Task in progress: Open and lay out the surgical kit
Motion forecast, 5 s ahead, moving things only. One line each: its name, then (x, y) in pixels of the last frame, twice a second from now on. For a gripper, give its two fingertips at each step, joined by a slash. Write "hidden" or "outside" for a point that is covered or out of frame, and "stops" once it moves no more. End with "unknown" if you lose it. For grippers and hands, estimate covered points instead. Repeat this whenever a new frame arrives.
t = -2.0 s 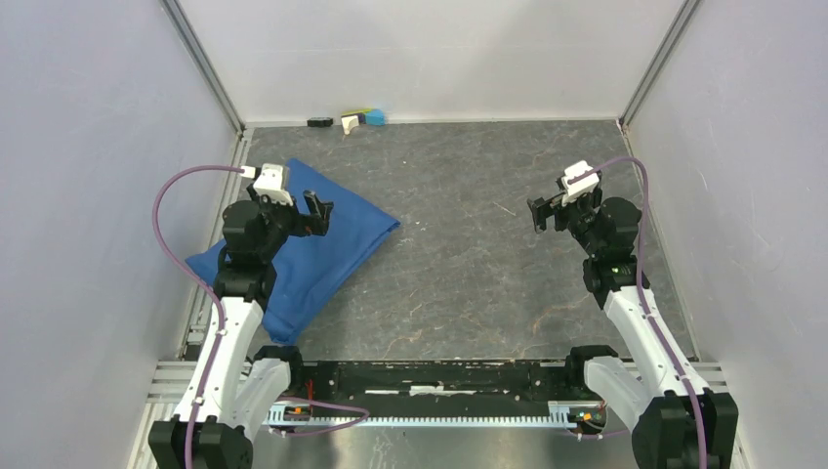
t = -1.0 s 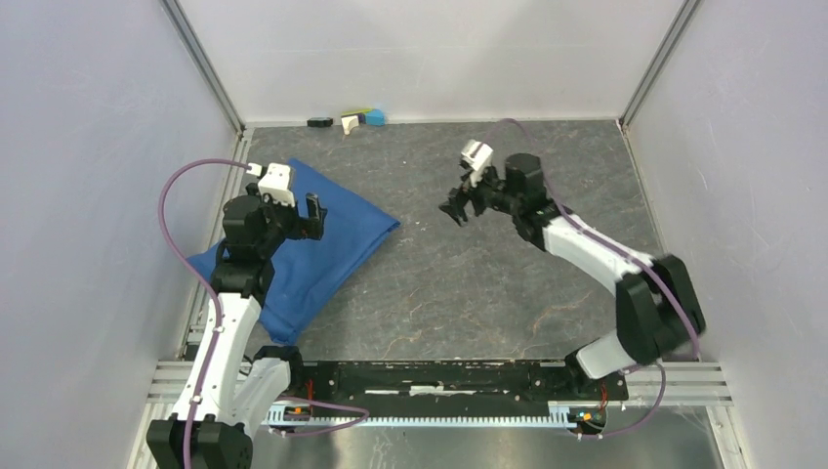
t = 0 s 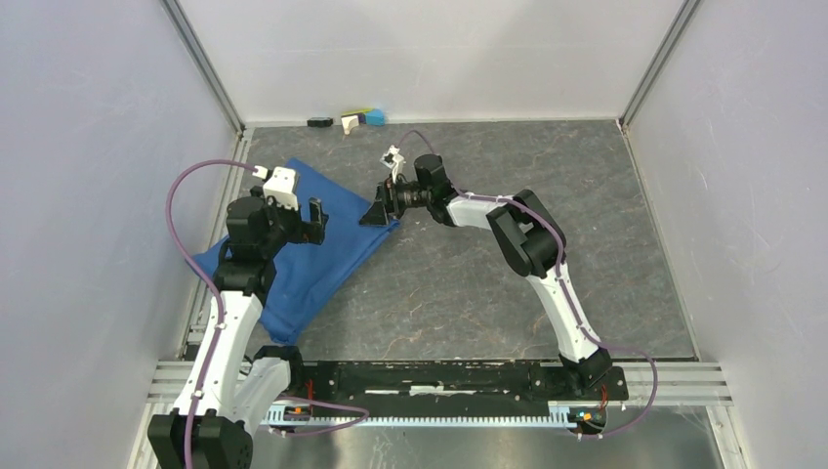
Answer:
blue surgical drape: (292, 247) (295, 247) (305, 245) (343, 235) (398, 217) (416, 215) (436, 203) (437, 179) (441, 176) (445, 181) (446, 183)
robot's left gripper: (289, 207)/(325, 215) (288, 207)/(324, 214) (290, 207)/(326, 215) (284, 212)/(320, 217) (301, 234)/(333, 232) (336, 240)/(362, 230) (362, 218)/(386, 210) (373, 174)/(396, 165) (380, 172)/(402, 163) (379, 187)/(403, 179) (365, 168)/(391, 161)
robot's right gripper: (361, 223)/(370, 212) (367, 213)/(368, 211) (376, 214)/(376, 214) (415, 207)/(415, 207) (471, 200)/(471, 200) (486, 207)/(486, 207) (501, 209)/(503, 209) (498, 192)/(502, 191) (501, 197)/(505, 196) (504, 203)/(512, 201) (505, 188)/(531, 174)

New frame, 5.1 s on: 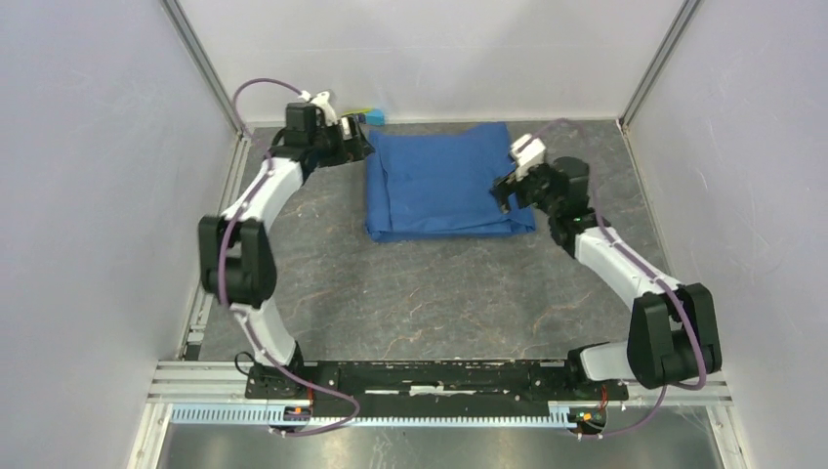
blue surgical drape: (446, 183) (446, 183) (446, 183) (446, 183) (447, 182) (449, 178) (487, 180) (502, 183) (515, 185) stops
robot's left gripper: (346, 156)/(374, 151) (291, 187)/(326, 189) (280, 191)/(318, 193) (284, 192)/(320, 195) (290, 190)/(326, 195) (299, 187)/(333, 194) (314, 188)/(345, 196) (361, 183)/(388, 198) (456, 198)/(468, 232) (495, 210)/(498, 240) (495, 223)/(495, 224)
robot's right gripper: (489, 190)/(515, 168) (414, 232)/(423, 200) (397, 238)/(401, 210) (400, 222)/(400, 222) (418, 190)/(418, 190) (517, 175)/(517, 175) (651, 219)/(667, 220) (623, 220)/(660, 216) (575, 227)/(605, 216) (577, 234)/(605, 224) (577, 236)/(605, 227)

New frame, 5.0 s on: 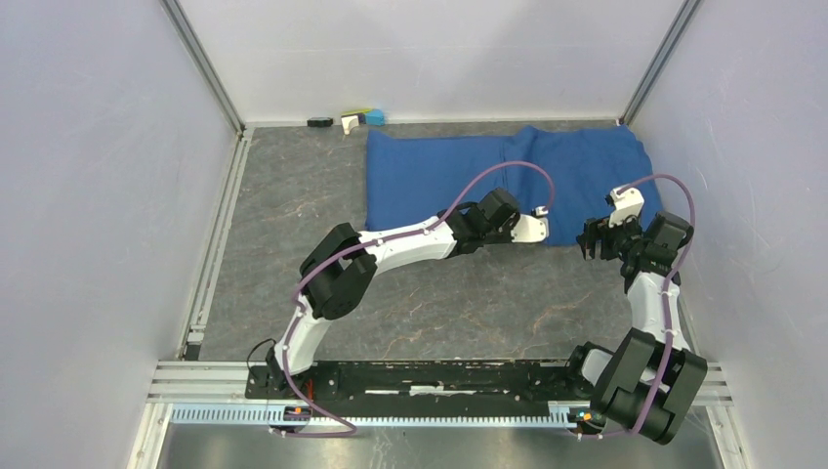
blue surgical drape: (515, 185) (509, 185) (475, 184) (446, 192) stops
robot's left gripper: (495, 223)/(495, 223) (448, 183)/(448, 183) (268, 201)/(268, 201) (182, 269)/(217, 264) (229, 203)/(268, 208) (276, 221)/(307, 234) (259, 211)/(286, 230) (252, 223)/(280, 242) (269, 151)/(303, 154) (321, 158)/(350, 158) (321, 146)/(349, 145)
robot's right gripper: (577, 236)/(605, 227) (577, 236)/(605, 227) (577, 237)/(605, 227) (574, 238)/(602, 229) (559, 225)/(587, 210) (555, 231)/(580, 216) (562, 235)/(585, 218) (568, 247)/(592, 231) (572, 165)/(602, 156) (543, 147)/(570, 143) (538, 138)/(564, 136)

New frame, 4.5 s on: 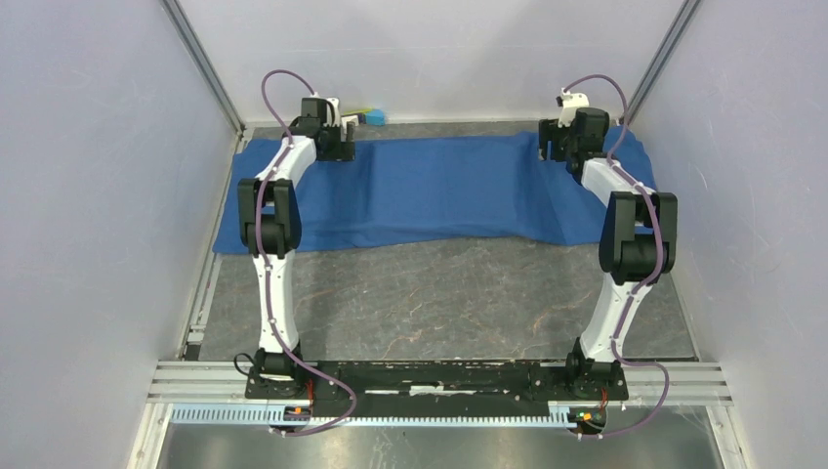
robot's left gripper: (321, 157)/(350, 157) (321, 147)/(350, 146) (327, 156)/(345, 155) (337, 154)/(337, 154) (339, 146)/(339, 146) (339, 165)/(339, 165) (340, 199)/(340, 199) (338, 196)/(351, 200) (339, 149)/(365, 165) (374, 154)/(396, 172) (379, 156)/(387, 162)
robot's right gripper: (542, 146)/(569, 143) (537, 138)/(563, 136) (534, 143)/(560, 140) (533, 148)/(558, 146) (532, 159)/(556, 156) (535, 159)/(560, 155) (533, 164)/(558, 159) (530, 164)/(555, 158) (530, 167)/(554, 160) (529, 173)/(553, 166) (528, 175)/(551, 169)

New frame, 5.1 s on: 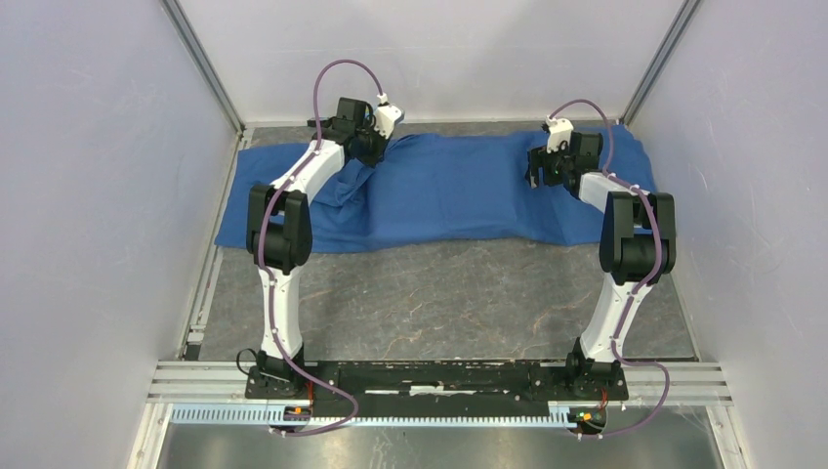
blue surgical drape: (445, 190) (445, 190) (445, 192) (445, 192) (445, 192) (445, 192) (445, 192) (445, 192) (445, 192) (444, 195) (441, 208)
robot's left gripper: (382, 158)/(383, 159) (387, 167)/(387, 167) (394, 229)/(394, 229) (392, 230)/(392, 230) (392, 229)/(392, 229) (391, 227)/(391, 227) (391, 226)/(391, 226) (390, 226)/(390, 226) (384, 221)/(384, 221) (376, 241)/(376, 241) (368, 304)/(368, 304)
robot's right gripper: (528, 175)/(551, 168) (522, 153)/(545, 142) (498, 195)/(511, 171) (487, 205)/(495, 175) (486, 175)/(489, 145) (491, 186)/(491, 156) (488, 178)/(486, 149) (489, 169)/(487, 153) (499, 168)/(499, 168) (518, 214)/(518, 214) (514, 283)/(514, 283)

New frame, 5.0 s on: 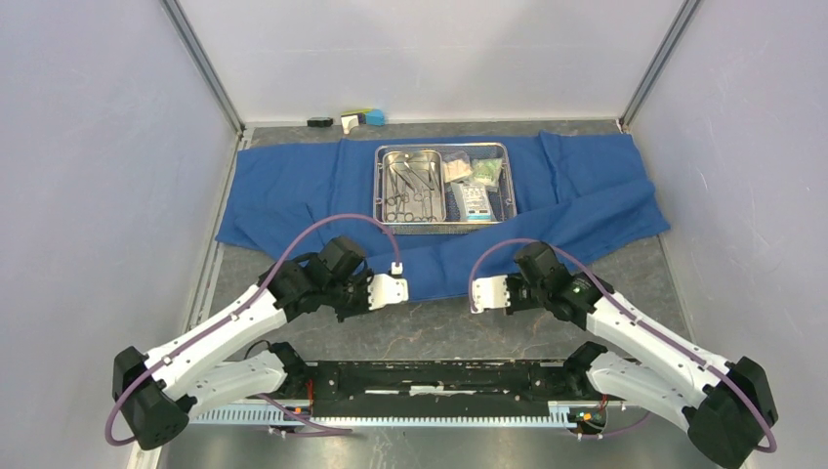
blue surgical drape: (441, 209) (440, 215) (437, 229) stops
robot's left gripper: (367, 306)/(367, 306) (366, 317)/(366, 317) (340, 334)/(339, 337) (329, 275)/(339, 303) (283, 239)/(314, 250) (278, 235)/(311, 229) (278, 233)/(308, 224) (278, 239)/(290, 234) (281, 236)/(281, 236) (266, 238)/(266, 238) (261, 245)/(261, 245)
robot's right gripper: (514, 287)/(514, 287) (517, 307)/(517, 307) (540, 313)/(540, 306) (539, 273)/(545, 259) (512, 243)/(521, 227) (492, 239)/(503, 218) (492, 247)/(502, 225) (493, 251)/(502, 229) (493, 252)/(501, 230) (494, 253)/(502, 232) (540, 225)/(561, 208)

